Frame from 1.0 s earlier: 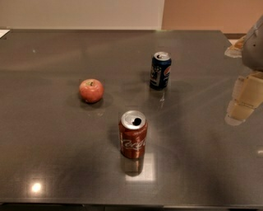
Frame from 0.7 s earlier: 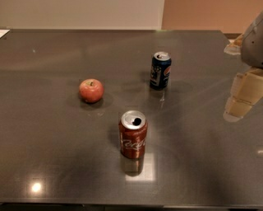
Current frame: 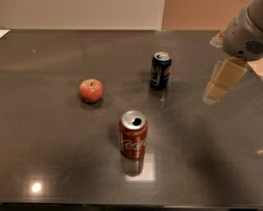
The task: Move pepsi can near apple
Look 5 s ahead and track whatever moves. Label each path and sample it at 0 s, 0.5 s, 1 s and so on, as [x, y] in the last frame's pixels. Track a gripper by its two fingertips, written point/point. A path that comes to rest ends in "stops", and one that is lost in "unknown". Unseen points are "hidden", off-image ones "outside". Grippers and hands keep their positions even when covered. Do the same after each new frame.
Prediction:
blue pepsi can: [160, 71] [160, 71] [160, 71] [160, 71] [160, 71] [160, 71] [160, 71] [154, 70] [147, 69] [134, 73] [125, 79]
robot gripper: [208, 101]/[212, 42] [189, 90]/[198, 40] [173, 81]/[187, 39] [167, 80]/[181, 41] [160, 79]/[175, 44] [156, 77]/[169, 49] [155, 73]/[162, 59] [149, 72]/[156, 58] [143, 70]/[150, 56] [131, 75]/[137, 60] [122, 81]/[128, 65]

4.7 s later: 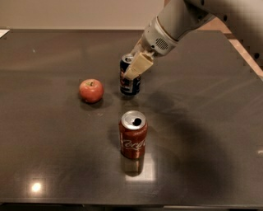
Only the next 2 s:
blue pepsi can: [130, 75] [123, 81] [118, 84] [115, 86] [114, 87]
robot gripper: [127, 77]/[133, 62] [120, 83]/[125, 67] [115, 87]/[121, 70] [113, 89]/[118, 72] [111, 90]/[116, 73]

